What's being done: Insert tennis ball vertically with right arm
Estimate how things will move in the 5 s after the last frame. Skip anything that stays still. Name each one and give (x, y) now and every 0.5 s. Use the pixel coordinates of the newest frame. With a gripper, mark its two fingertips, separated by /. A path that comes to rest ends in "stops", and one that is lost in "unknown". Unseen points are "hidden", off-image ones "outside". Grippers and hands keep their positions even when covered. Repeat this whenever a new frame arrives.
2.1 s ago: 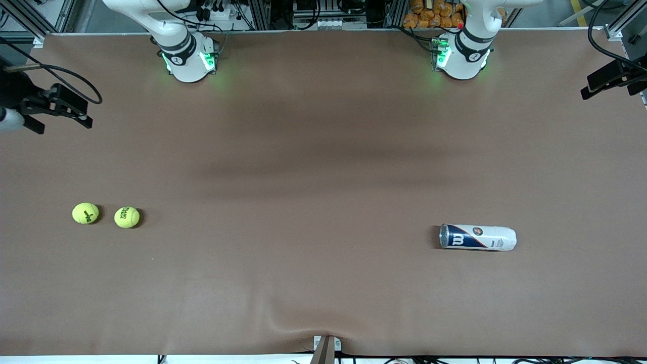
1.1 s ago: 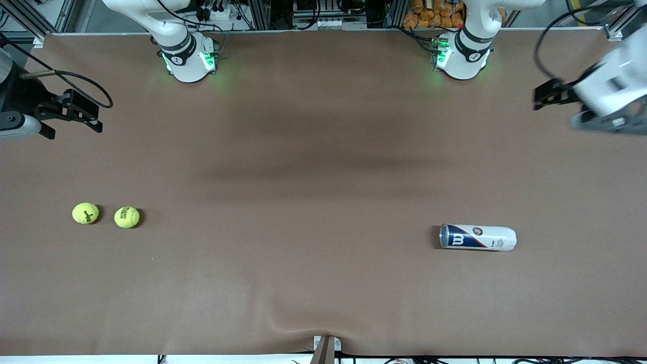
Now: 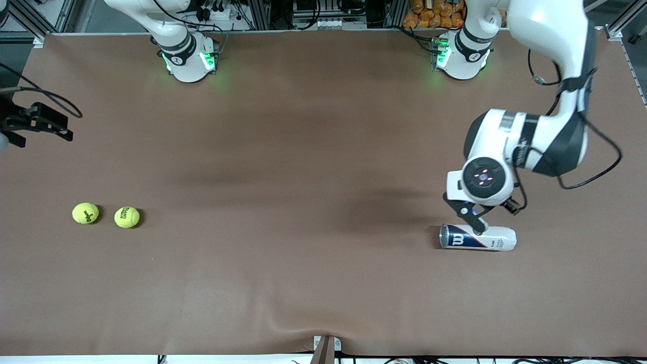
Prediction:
yellow tennis ball: (126, 217) (126, 217) (126, 217) (126, 217) (126, 217) (126, 217) (126, 217) (127, 217) (126, 216) (116, 207) (106, 198)
white and blue tennis ball can: (478, 238) (478, 238) (478, 238) (478, 238) (478, 238) (478, 238) (478, 238) (473, 239) (456, 241) (424, 232) (392, 223)
robot's left gripper: (483, 181)/(508, 203) (474, 203)/(491, 230) (468, 218)/(481, 245) (463, 224)/(474, 251) (459, 225)/(469, 252) (459, 225)/(469, 251) (461, 229)/(468, 249) (459, 232)/(466, 251) (442, 234)/(449, 254) (418, 226)/(428, 246) (384, 212)/(395, 233)
robot's right gripper: (27, 143)/(71, 137) (34, 157)/(76, 151) (53, 183)/(89, 177) (94, 197)/(125, 192) (103, 204)/(131, 201) (109, 210)/(137, 206) (113, 214)/(140, 211) (114, 217)/(141, 214) (119, 219)/(140, 217) (112, 225)/(132, 222) (101, 204)/(122, 200)

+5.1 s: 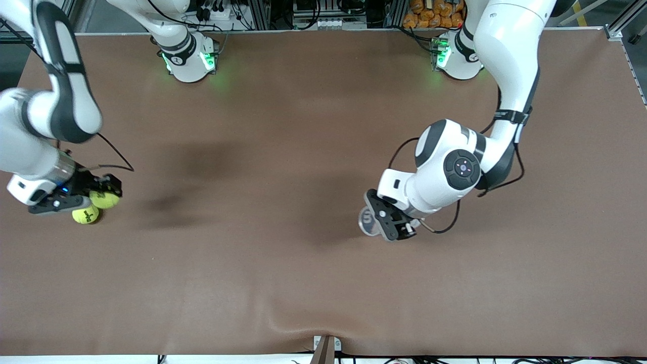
yellow tennis ball: (104, 196) (64, 157) (39, 124) (45, 118) (61, 123) (106, 144) (166, 158) (204, 163) (229, 167) (243, 166) (249, 166)
white and blue tennis ball can: (385, 221) (343, 213) (305, 205) (285, 195) (271, 185) (263, 179) stops
robot's left gripper: (375, 210)/(386, 231) (333, 202)/(344, 223) (297, 200)/(310, 219) (267, 189)/(282, 207) (257, 180)/(272, 195) (250, 173)/(266, 187) stops
robot's right gripper: (96, 196)/(118, 192) (56, 162)/(81, 157) (35, 123)/(64, 118) (29, 117)/(59, 112) (45, 118)/(75, 115) (108, 148)/(134, 147) (158, 160)/(181, 162) (204, 158)/(225, 162) (223, 164)/(243, 169) (237, 162)/(257, 167) (243, 161)/(262, 165)

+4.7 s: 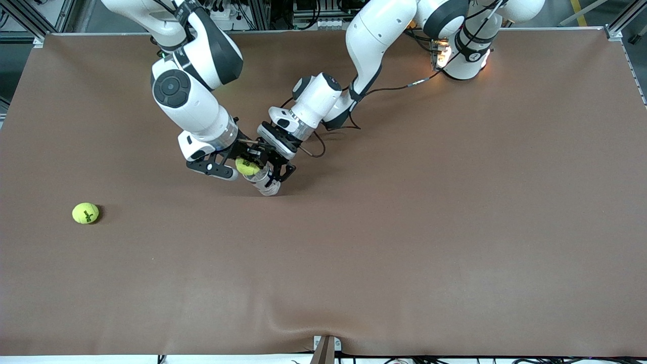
yellow tennis ball: (249, 165) (250, 166) (252, 167) (255, 168) (257, 170) (260, 174) stops
robot's right gripper: (242, 161)/(261, 166) (241, 162)/(261, 166) (238, 161)/(263, 167) (236, 161)/(264, 167) (220, 160)/(249, 166) (140, 176)/(172, 174) (71, 196)/(105, 188) (60, 214)/(93, 206) (50, 212)/(81, 206) (61, 213)/(89, 210) (71, 212)/(97, 210)

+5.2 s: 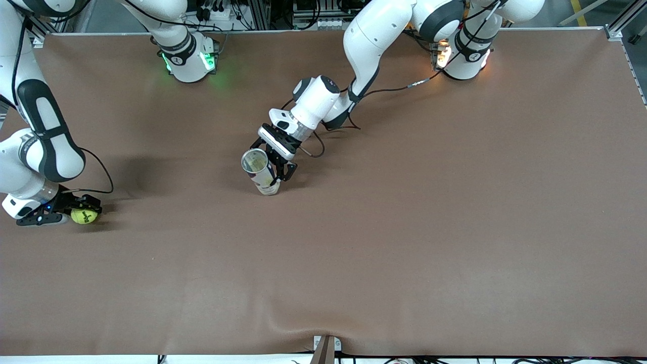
yellow tennis ball: (85, 213) (80, 216) (58, 212) (39, 191) (115, 177) (181, 171) (227, 168) (243, 168) (251, 167) (254, 168) (256, 168)
robot's right gripper: (72, 213)/(98, 210) (74, 218)/(93, 216) (51, 214)/(71, 209) (32, 189)/(55, 184) (102, 170)/(126, 173) (178, 166)/(200, 173) (224, 160)/(244, 167) (240, 158)/(259, 165) (243, 155)/(265, 163) (237, 155)/(264, 165) (198, 143)/(229, 153)

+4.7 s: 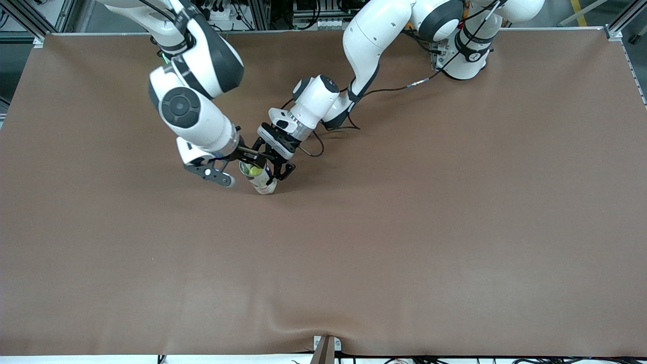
robot's left gripper: (250, 169)/(266, 184) (250, 167)/(268, 184) (249, 166)/(269, 184) (248, 166)/(269, 184) (249, 165)/(269, 184) (249, 165)/(268, 184) (251, 168)/(270, 187) (251, 166)/(270, 185) (255, 163)/(274, 182) (258, 160)/(276, 179) (256, 153)/(275, 173)
robot's right gripper: (229, 153)/(257, 164) (175, 136)/(209, 145) (86, 115)/(126, 118) (28, 99)/(71, 99) (17, 121)/(61, 120) (38, 138)/(80, 136) (48, 133)/(90, 129) stops

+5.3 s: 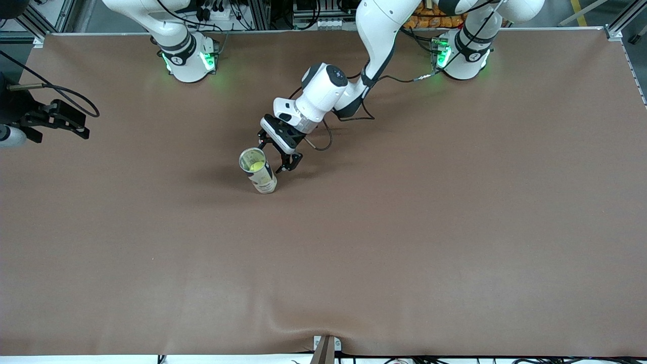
robot's left gripper: (258, 152)/(276, 172) (266, 151)/(284, 172) (279, 150)/(297, 171) (304, 158)/(324, 178) (338, 170)/(360, 190) (390, 178)/(415, 198) (431, 176)/(461, 196) (458, 176)/(490, 194) (485, 166)/(521, 184) (507, 165)/(545, 183) (537, 143)/(578, 160)

